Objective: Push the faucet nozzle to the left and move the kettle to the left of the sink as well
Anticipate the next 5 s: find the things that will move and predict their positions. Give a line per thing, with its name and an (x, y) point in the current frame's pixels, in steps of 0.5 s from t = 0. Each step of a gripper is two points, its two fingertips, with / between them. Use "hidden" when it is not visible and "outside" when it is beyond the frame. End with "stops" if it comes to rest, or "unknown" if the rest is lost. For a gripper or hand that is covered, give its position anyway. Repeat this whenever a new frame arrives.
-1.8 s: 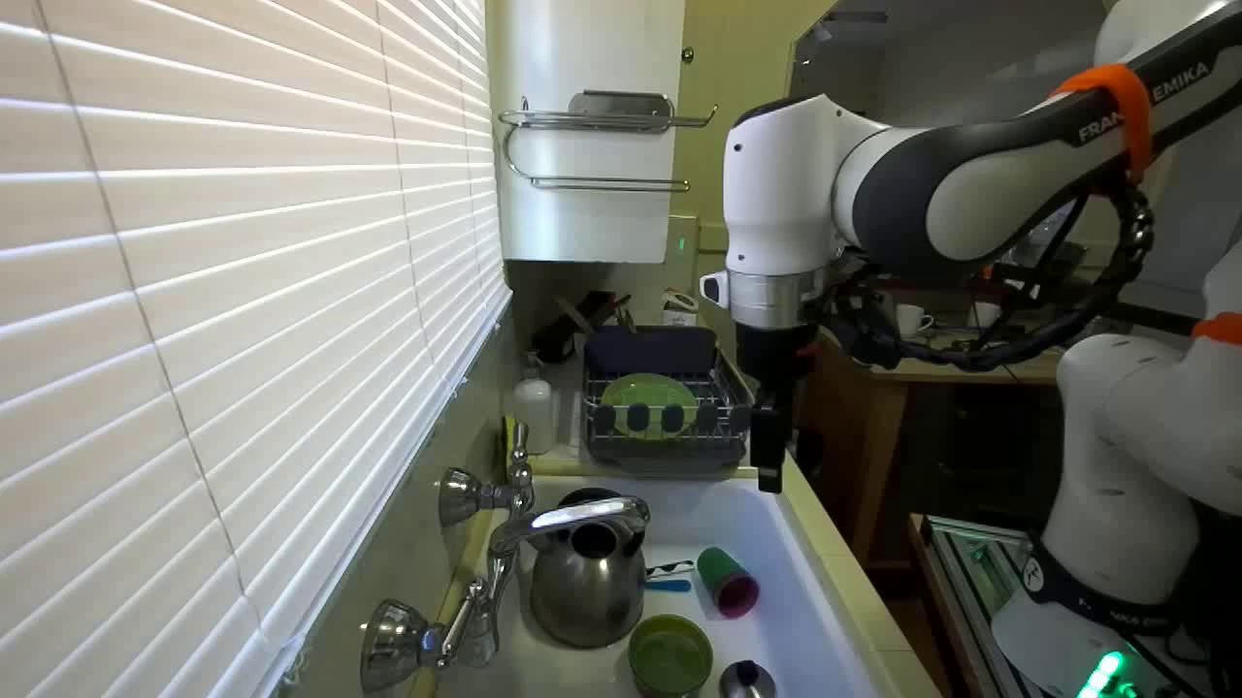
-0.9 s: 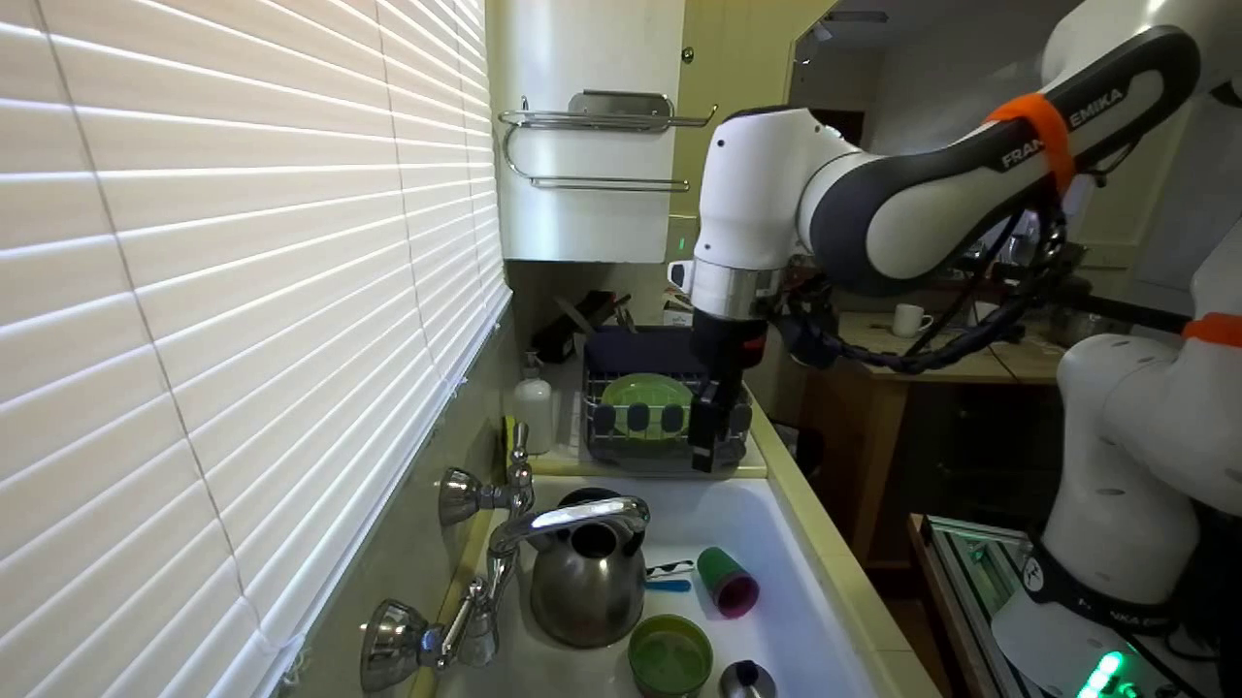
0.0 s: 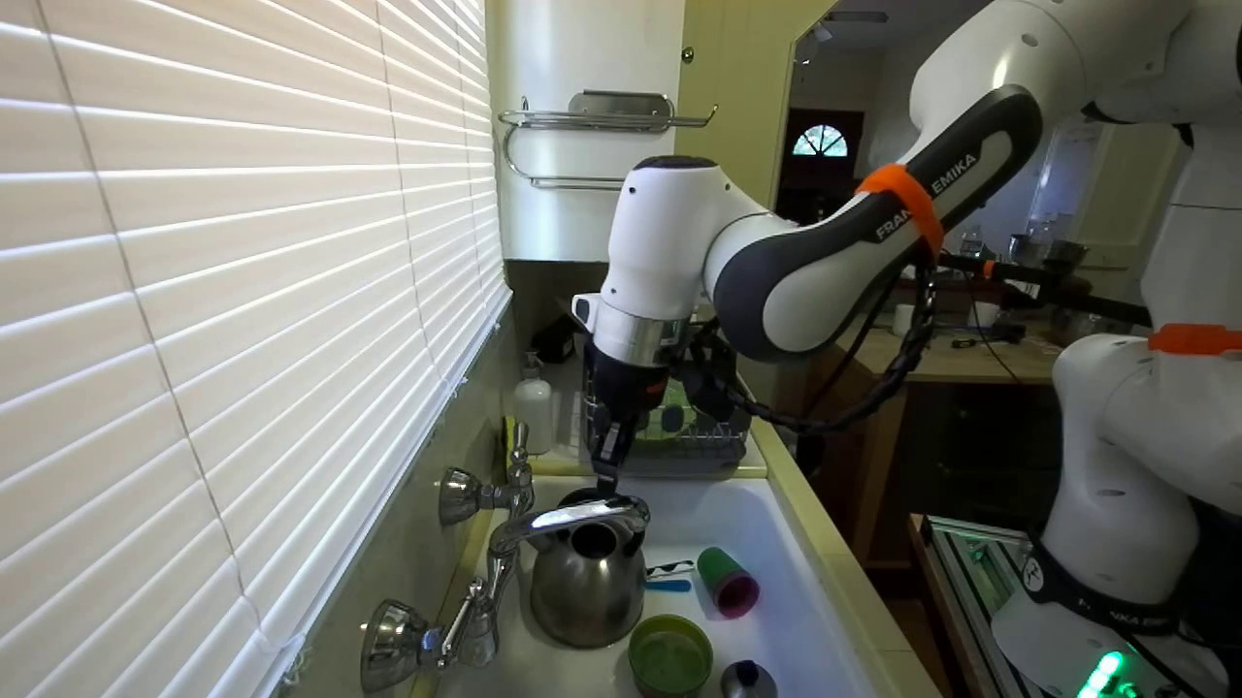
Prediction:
chrome faucet nozzle: (571, 522) (570, 527) (563, 545) (554, 555) (546, 565) (538, 574) stops
gripper: (605, 489)/(605, 489) (603, 507)/(603, 508) (598, 536)/(598, 537) (573, 565)/(573, 565) (594, 544)/(594, 545) (640, 477)/(638, 483) (645, 440)/(640, 471) (652, 419)/(651, 460) (651, 422)/(649, 462) (629, 444)/(624, 481) (621, 463)/(616, 499)

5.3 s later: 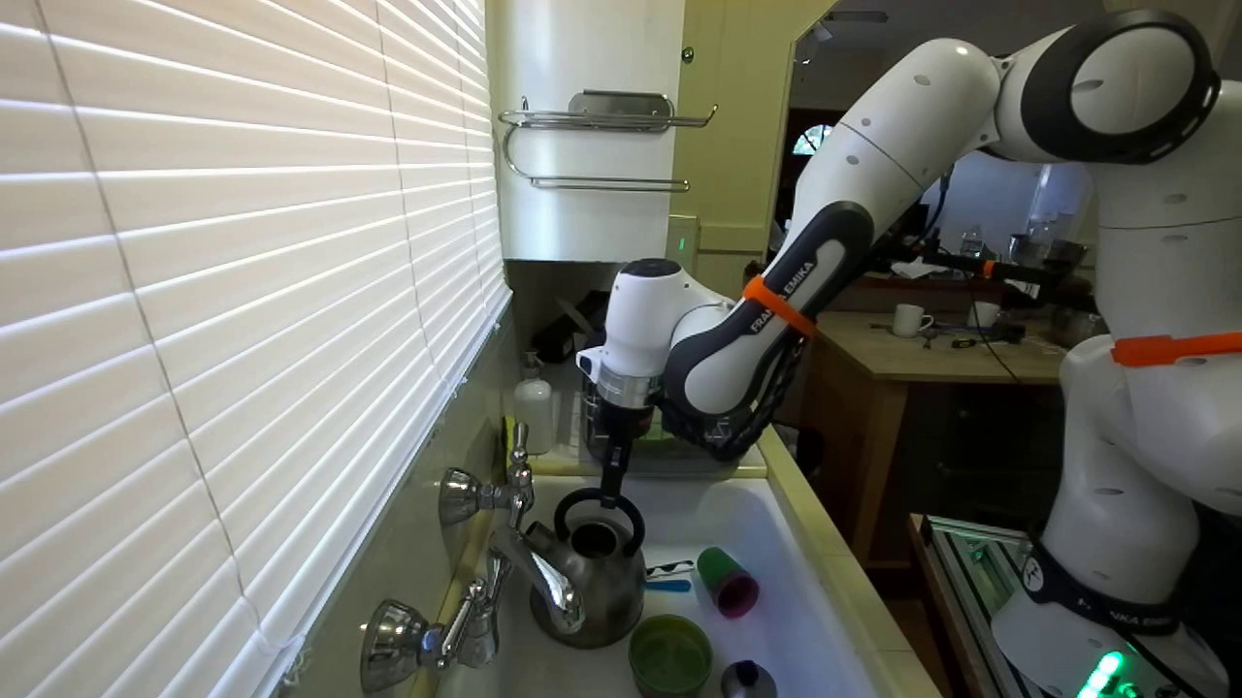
steel kettle with black handle: (588, 574) (588, 574) (588, 574) (587, 573) (584, 569) (586, 558) (601, 547) (608, 553) (610, 585) (604, 618) (608, 624)
gripper: (614, 471)/(608, 505) (604, 492)/(600, 509) (600, 496)/(598, 506) (599, 496)/(597, 506) (595, 492)/(594, 502) (598, 481)/(598, 491) (611, 460)/(611, 470) (616, 459)/(618, 469) (618, 483)/(624, 492) (616, 504)/(624, 513) (618, 509)/(627, 518)

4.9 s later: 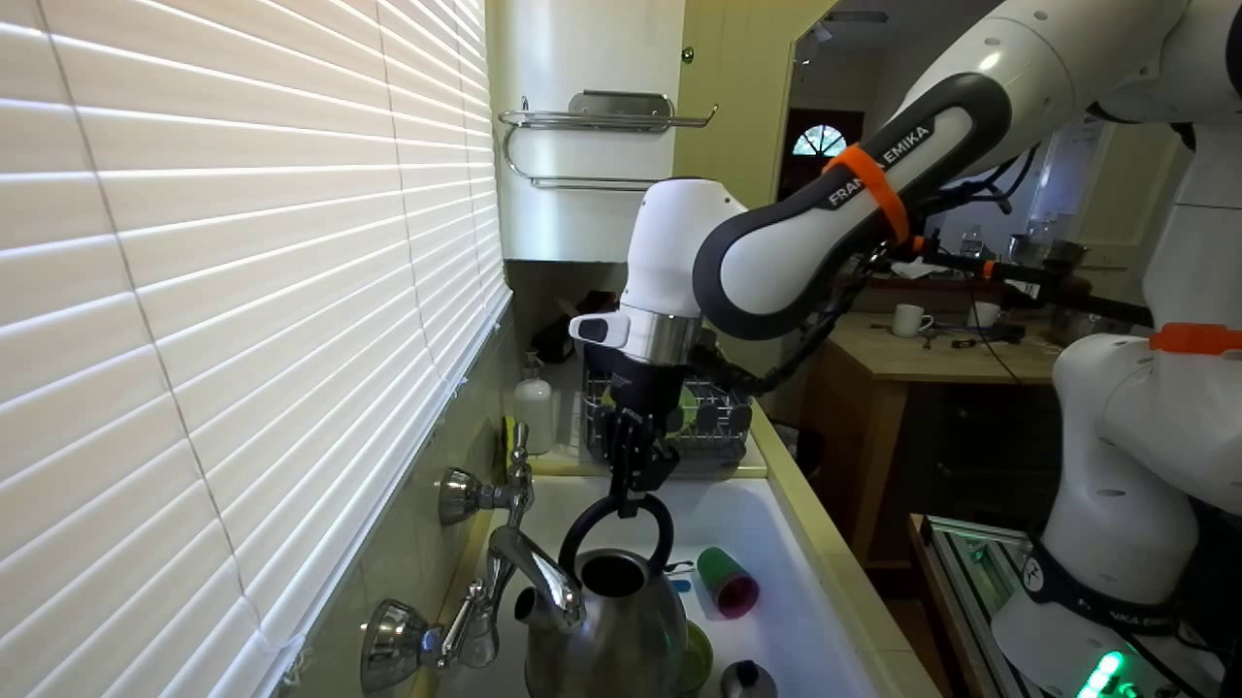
steel kettle with black handle: (605, 618) (625, 657) (632, 678) (634, 688) (635, 692) (644, 694) stops
gripper: (617, 506)/(626, 515) (626, 572)/(636, 584) (626, 623)/(639, 637) (629, 648)/(641, 663) (628, 664)/(639, 680) (631, 678)/(641, 695) (633, 681)/outside (631, 686)/outside (628, 675)/outside (617, 619)/(657, 693) (651, 555)/(694, 621)

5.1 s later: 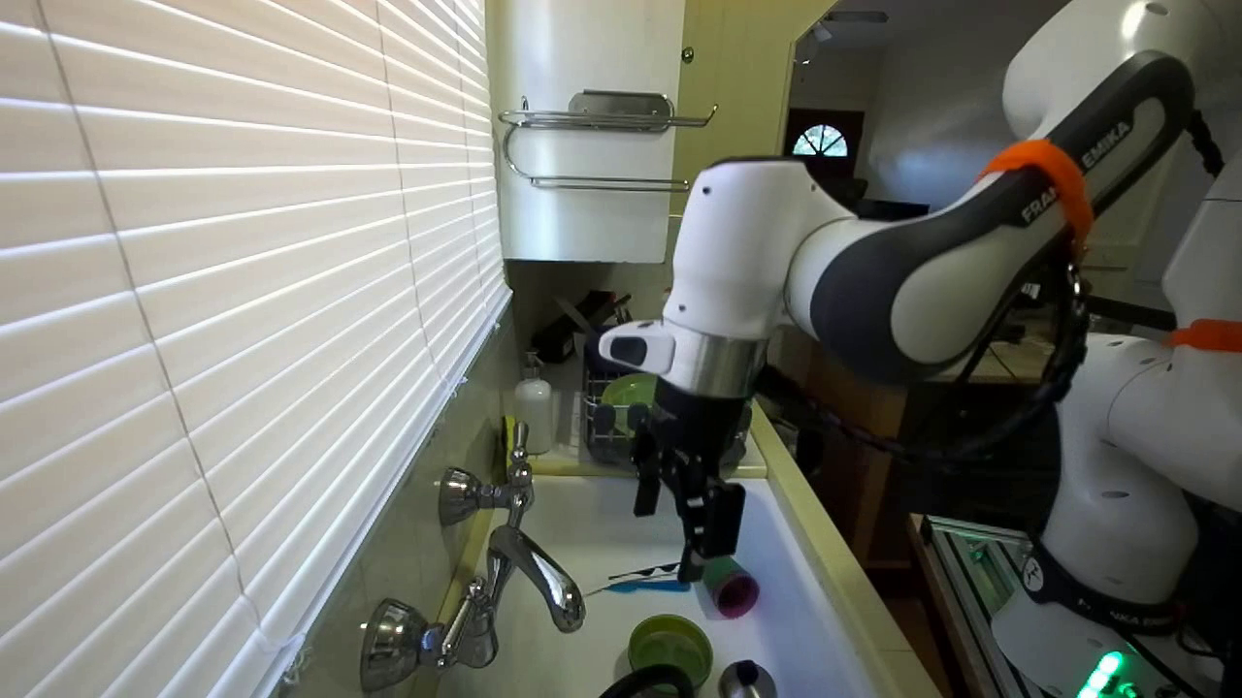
gripper: (644, 516)/(687, 577) (586, 468)/(612, 499) (555, 534)/(556, 535) (530, 581)/(531, 581) (533, 588)/(533, 589) (538, 586)/(539, 587) (544, 583)/(544, 584) (563, 575)/(564, 575) (571, 568)/(572, 569) (544, 561)/(544, 562) (539, 606)/(539, 607)

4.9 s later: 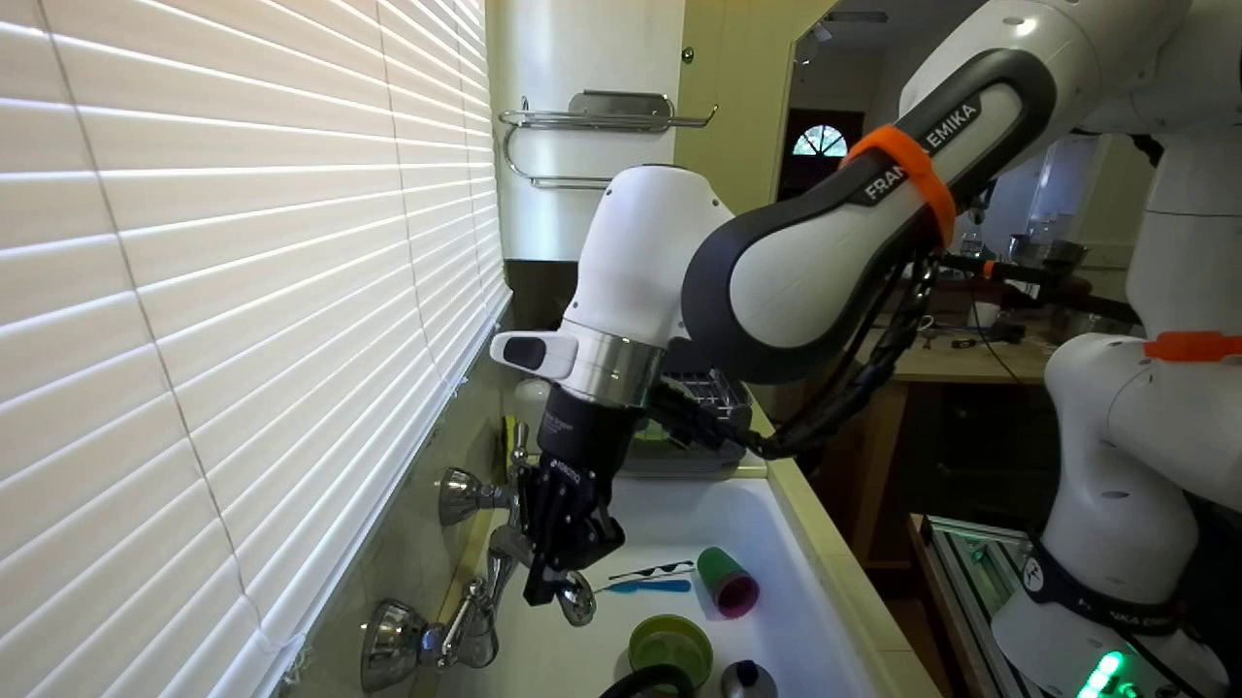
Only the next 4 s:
gripper: (537, 597)/(537, 597) (542, 606)/(542, 606) (559, 601)/(560, 602) (564, 601)/(564, 601) (577, 593)/(577, 594) (581, 589)/(584, 592) (580, 612)/(631, 646) (667, 551)/(755, 599) (721, 451)/(807, 497)

